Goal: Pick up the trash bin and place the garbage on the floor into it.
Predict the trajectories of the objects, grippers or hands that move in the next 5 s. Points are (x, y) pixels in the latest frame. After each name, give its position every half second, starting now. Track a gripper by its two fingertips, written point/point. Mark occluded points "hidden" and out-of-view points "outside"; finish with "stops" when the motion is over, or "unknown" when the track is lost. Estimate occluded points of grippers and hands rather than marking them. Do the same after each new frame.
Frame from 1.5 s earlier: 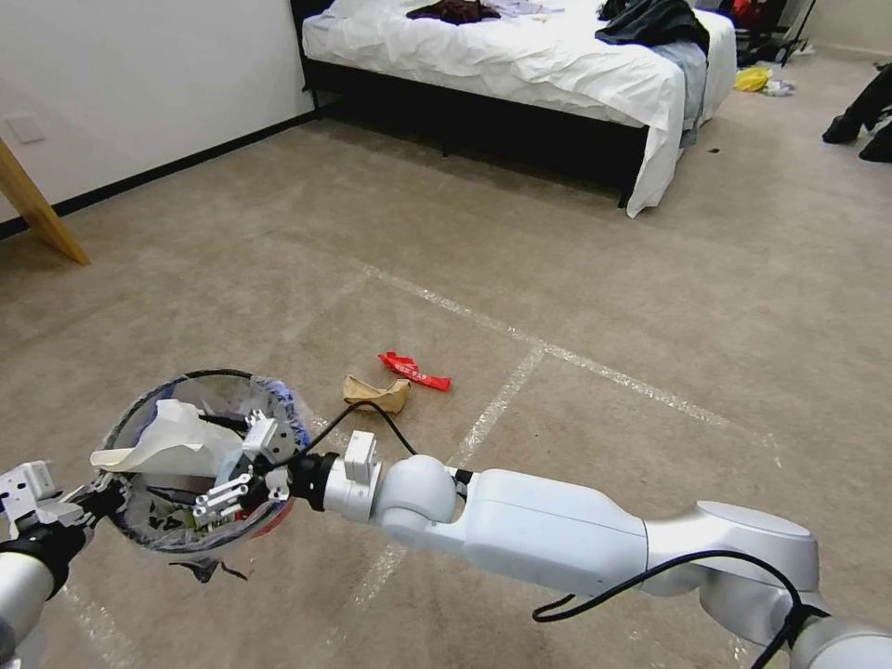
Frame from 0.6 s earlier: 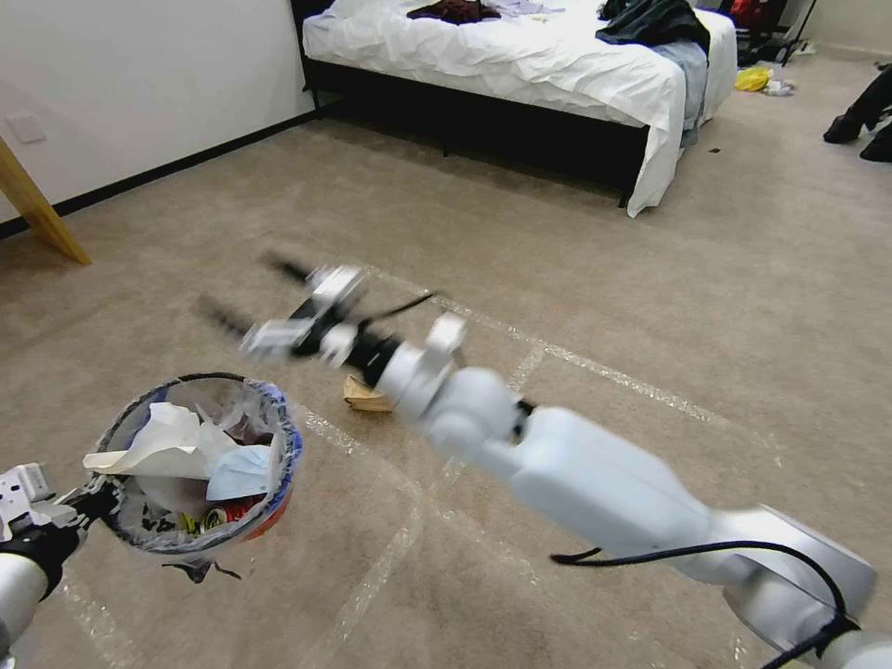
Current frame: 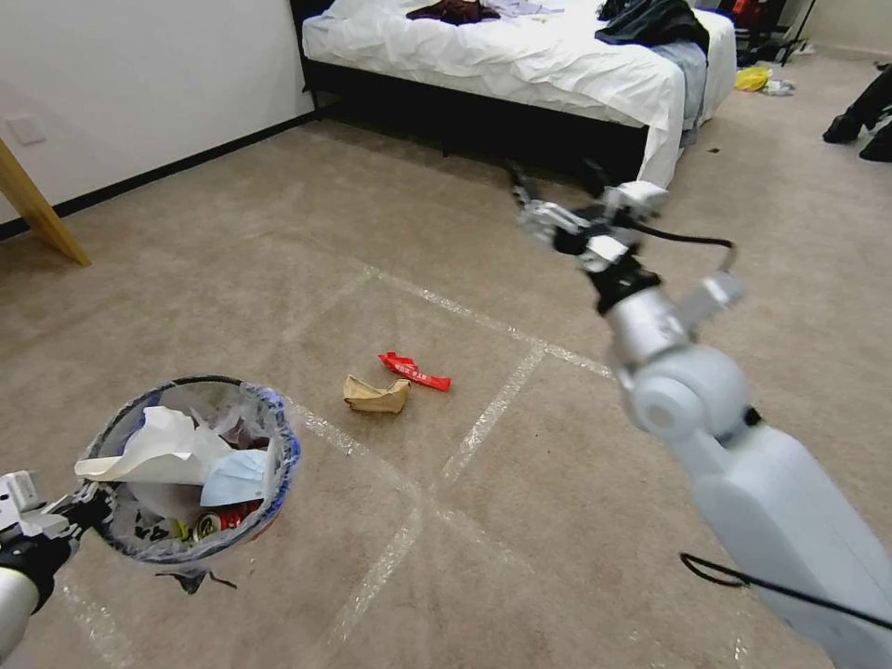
trash bin with plastic liner: (191, 475) (188, 481) (185, 487) (182, 489) (178, 489) (176, 490) (175, 491) (173, 493) (170, 495) stops
brown paper bag: (376, 396) (376, 396) (376, 396) (376, 396) (374, 417) (371, 440) (368, 462) (366, 481) (365, 491) stops
long red plastic wrapper: (414, 371) (414, 371) (414, 371) (414, 371) (413, 391) (412, 412) (411, 431) (412, 448) (413, 457) stops
robot's left gripper: (121, 466)/(122, 465) (114, 477)/(114, 476) (112, 481)/(113, 480) (108, 485)/(109, 484) (106, 484)/(107, 483) (104, 485)/(105, 484) (102, 486)/(103, 485) (99, 487)/(100, 487) (96, 490)/(97, 489) stops
robot's right gripper: (567, 153)/(504, 161) (726, 228)/(641, 238) (760, 318)/(664, 321) (730, 324)/(639, 329) (722, 325)/(633, 330) (717, 324)/(630, 331) (716, 325)/(629, 332) (712, 327)/(626, 335) (704, 326)/(620, 334) (697, 325)/(614, 334) (686, 323)/(605, 333)

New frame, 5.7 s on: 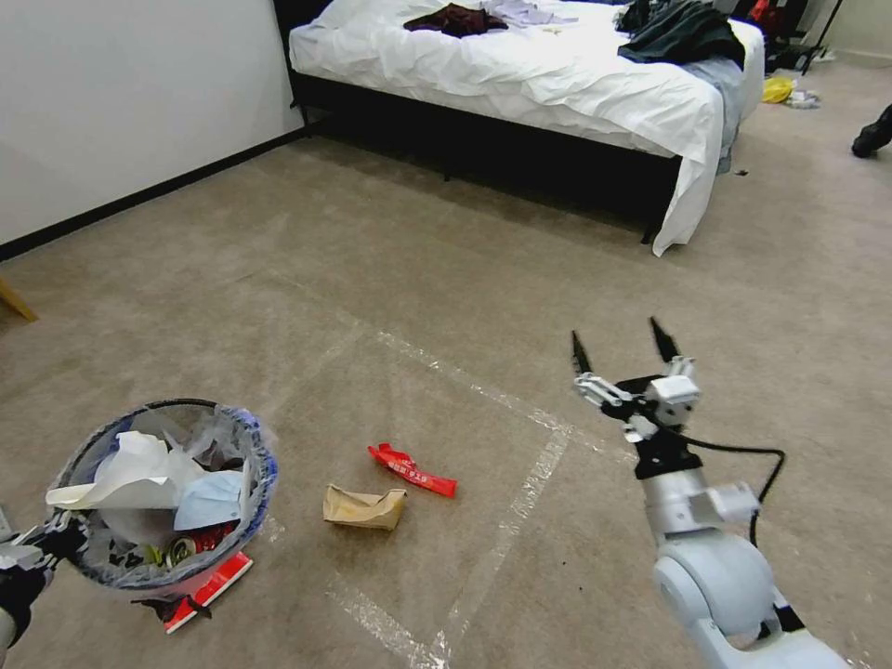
trash bin with plastic liner: (166, 499) (163, 503) (153, 515) (145, 523) (144, 523) (144, 524) (145, 524) (146, 523) (151, 517) (159, 506) (163, 494)
brown paper bag: (364, 507) (364, 507) (364, 507) (364, 507) (364, 507) (364, 507) (363, 506) (361, 495) (341, 402) (317, 256) (190, 180)
robot's left gripper: (91, 494)/(92, 493) (90, 501)/(91, 500) (78, 518)/(80, 518) (69, 529)/(70, 528) (65, 529)/(66, 528) (66, 531)/(67, 530) (68, 530)/(69, 529) (69, 529)/(70, 528) (75, 521)/(76, 520) (88, 507)/(89, 506) (88, 494)/(89, 493)
robot's right gripper: (662, 320)/(584, 333) (529, 357)/(475, 381) (397, 424)/(371, 479) (403, 478)/(396, 536) (379, 495)/(375, 551) (378, 495)/(376, 546) (380, 500)/(379, 534) (377, 514)/(377, 518) (349, 426)/(349, 427) (333, 269)/(333, 269) (203, 209)/(203, 209)

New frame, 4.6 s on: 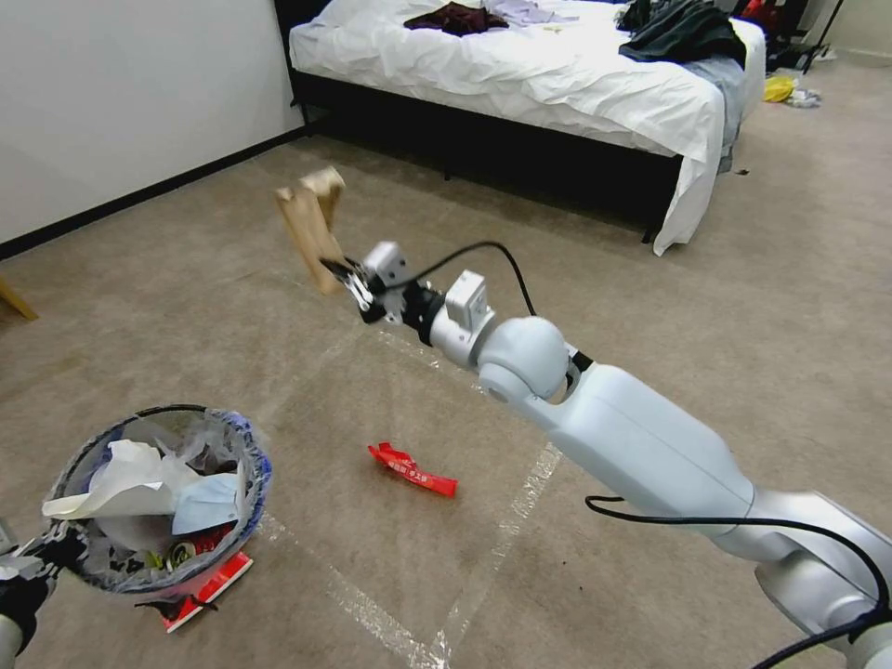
trash bin with plastic liner: (160, 503) (163, 492) (164, 487) (165, 481) (167, 477) (170, 477) (173, 478) (175, 480) stops
brown paper bag: (312, 226) (159, 169) (149, 268) (140, 367) (135, 448) (148, 458) (167, 464) (179, 466) (183, 466) (188, 465) (193, 463)
robot's left gripper: (87, 505)/(89, 504) (88, 490)/(89, 489) (93, 479)/(94, 479) (93, 475)/(94, 475) (93, 475)/(94, 475) (97, 475)/(98, 474) (101, 476)/(102, 476) (100, 477)/(101, 476) (102, 478)/(103, 478) stops
robot's right gripper: (317, 249)/(317, 249) (175, 216)/(175, 216) (91, 350)/(90, 350) (143, 445)/(143, 446) (168, 485)/(168, 485) (180, 493)/(179, 494) (195, 495)/(195, 495) (207, 498)/(207, 498) (210, 497)/(209, 497) (215, 495)/(215, 495) (225, 486)/(225, 486)

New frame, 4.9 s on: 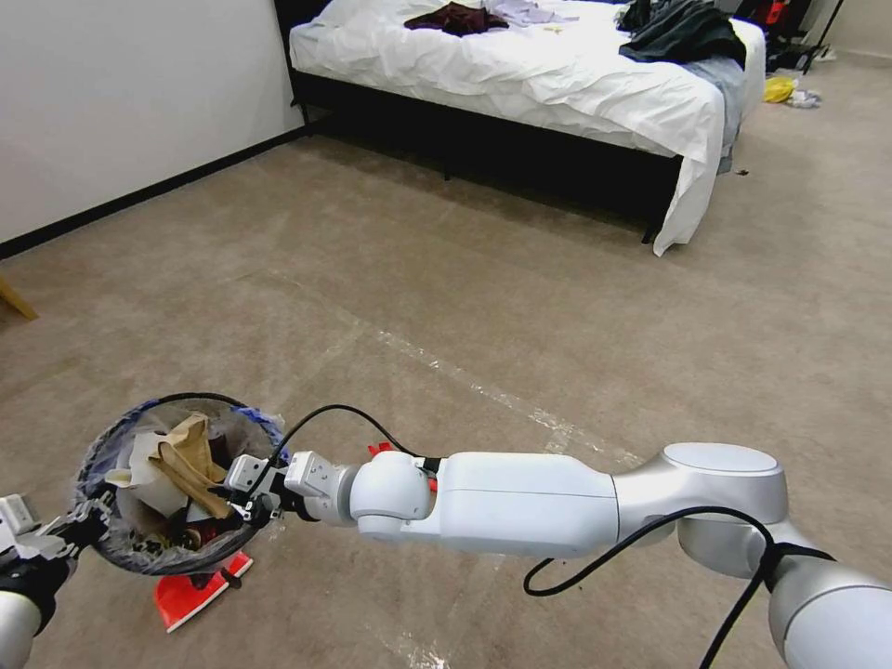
trash bin with plastic liner: (180, 485) (181, 482) (179, 481) (176, 485) (174, 485) (173, 484) (171, 486) (167, 490) stops
brown paper bag: (192, 464) (195, 458) (190, 458) (193, 465) (199, 471) (203, 475) (202, 479) (197, 481) (193, 479) (195, 479) (198, 484)
robot's left gripper: (108, 481)/(109, 480) (110, 482)/(111, 482) (108, 483)/(109, 482) (111, 485)/(112, 484) (108, 488)/(109, 487) (107, 486)/(107, 485) (104, 489)/(105, 488) (99, 493)/(100, 492) (94, 494)/(95, 493) (95, 493)/(96, 492) (97, 500)/(98, 499)
robot's right gripper: (222, 489)/(222, 489) (235, 474)/(235, 474) (230, 455)/(215, 483) (236, 438)/(200, 502) (229, 424)/(189, 493) (216, 417)/(174, 488) (204, 397)/(158, 472) (213, 343)/(157, 415) (327, 285)/(272, 333) (457, 309)/(414, 346) (449, 419)/(430, 467)

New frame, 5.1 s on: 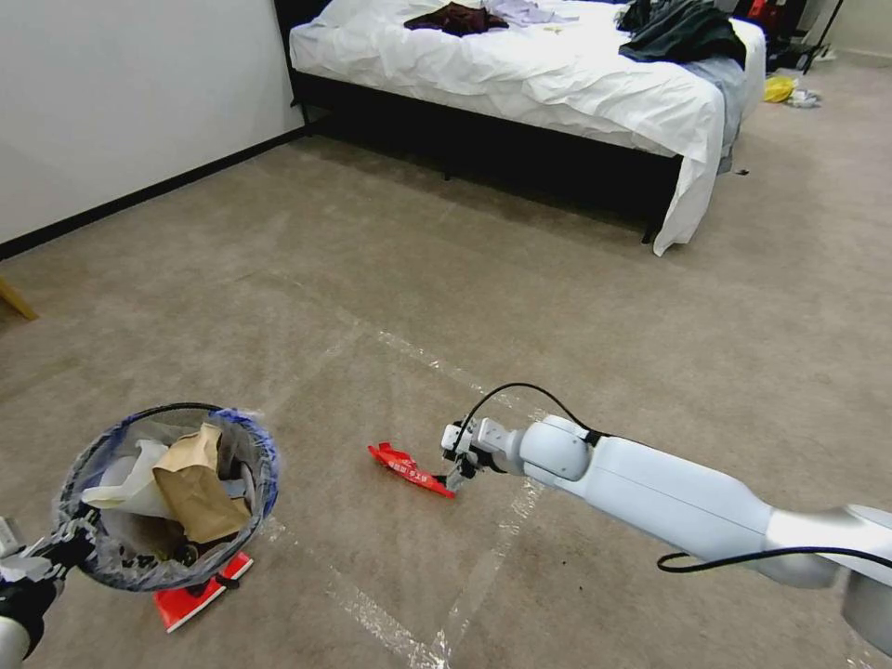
long red plastic wrapper: (413, 471) (413, 471) (413, 471) (413, 471) (413, 471) (408, 472) (399, 462) (387, 435) (370, 397) (343, 341) (293, 296)
robot's left gripper: (96, 503)/(97, 502) (84, 510)/(85, 509) (86, 508)/(87, 508) (87, 513)/(88, 512) (83, 517)/(85, 517) (83, 517)/(84, 517) (85, 518)/(86, 517) (91, 514)/(92, 513) (96, 513)/(97, 513) (103, 510)/(104, 509) (102, 507)/(103, 506)
robot's right gripper: (450, 427)/(435, 475) (416, 451)/(408, 494) (425, 448)/(417, 483) (423, 456)/(414, 490) (422, 464)/(415, 487) (419, 475)/(417, 479) (419, 475)/(419, 475) (402, 443)/(402, 443) (398, 429)/(398, 429) (407, 384)/(407, 384) (289, 317)/(289, 317)

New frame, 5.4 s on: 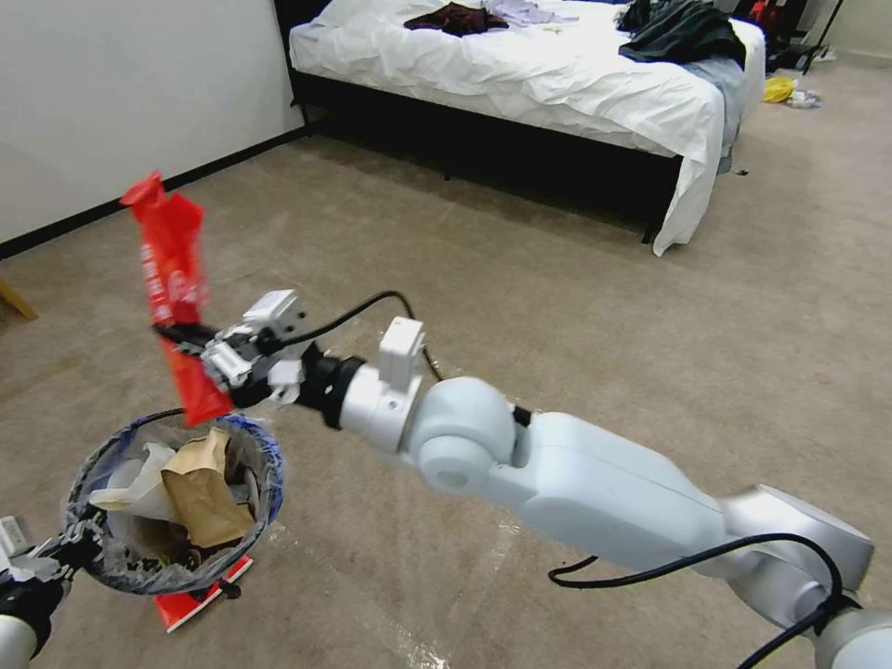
long red plastic wrapper: (177, 298) (107, 394) (124, 442) (140, 450) (155, 459) (161, 466) (153, 472) (144, 478) stops
robot's right gripper: (160, 330)/(159, 331) (98, 422)/(97, 422) (117, 467)/(116, 467) (127, 485)/(127, 485) (147, 487)/(146, 488) (163, 494)/(162, 494) (164, 505)/(164, 505) (153, 516)/(153, 517) (160, 496)/(141, 521) (177, 472)/(128, 536) (176, 454)/(120, 525)

